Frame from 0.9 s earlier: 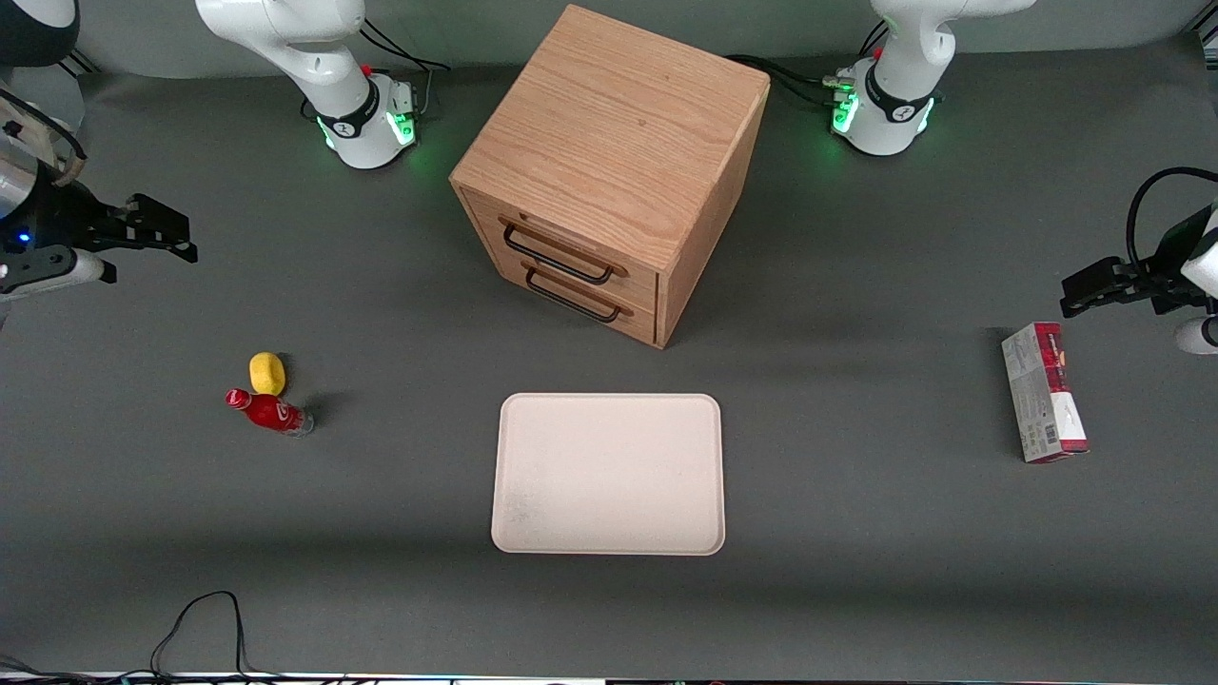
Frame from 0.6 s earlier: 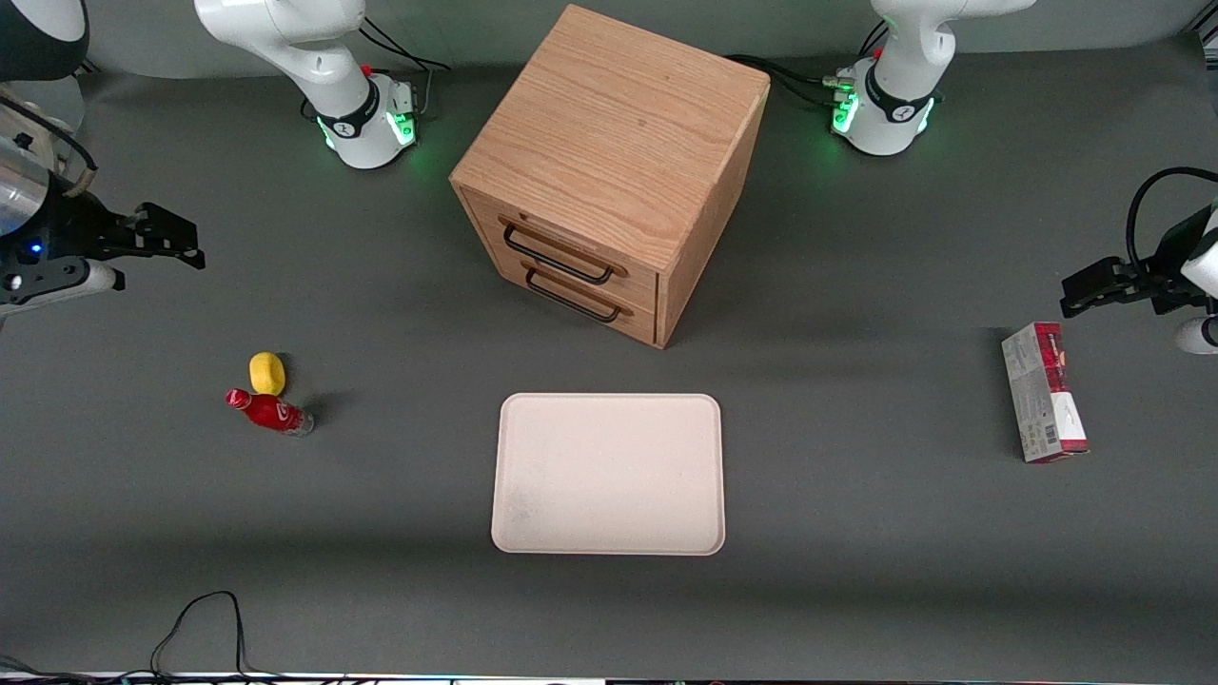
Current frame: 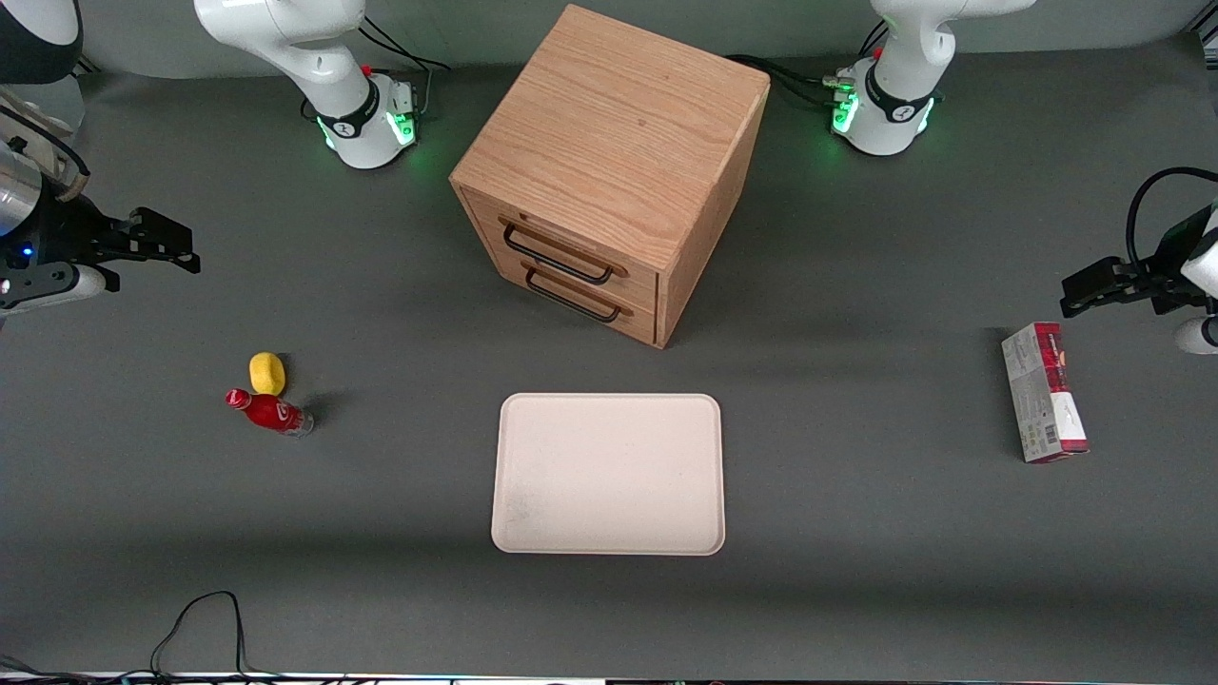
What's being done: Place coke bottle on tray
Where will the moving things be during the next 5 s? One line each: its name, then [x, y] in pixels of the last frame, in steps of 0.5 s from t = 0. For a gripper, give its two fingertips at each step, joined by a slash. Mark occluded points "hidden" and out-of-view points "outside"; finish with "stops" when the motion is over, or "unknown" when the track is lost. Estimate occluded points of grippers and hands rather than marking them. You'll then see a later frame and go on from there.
red coke bottle: [272, 413] [272, 413] [272, 413] [272, 413] [272, 413] [272, 413] [272, 413] [272, 413] [272, 413] [272, 413] [241, 396]
gripper: [122, 284]/[196, 267] [119, 285]/[193, 269] [113, 290]/[188, 275] [93, 295]/[170, 280] [76, 367]/[152, 355] [117, 377]/[186, 365] [196, 409]/[255, 399] [219, 410]/[274, 399] [216, 408]/[269, 398] [238, 407]/[256, 403] [221, 405]/[240, 401]

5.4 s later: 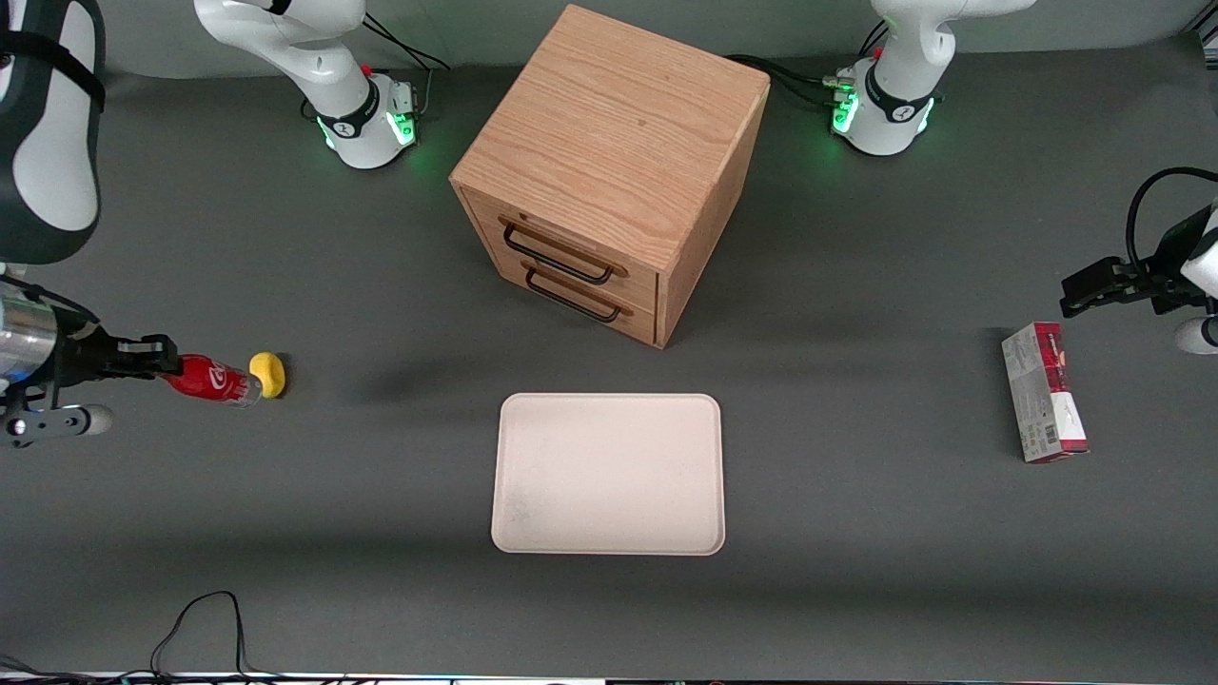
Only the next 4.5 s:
red coke bottle: [209, 379] [338, 430] [467, 482] [511, 505] [510, 511] stops
gripper: [158, 372]/[181, 369] [224, 407]/[247, 406] [451, 473]/[470, 476] [488, 493]/[507, 495] [486, 494]/[508, 497] [465, 490]/[523, 498] [463, 491]/[521, 499] [449, 482]/[509, 490] [319, 447]/[387, 443] [173, 352]/[246, 337]

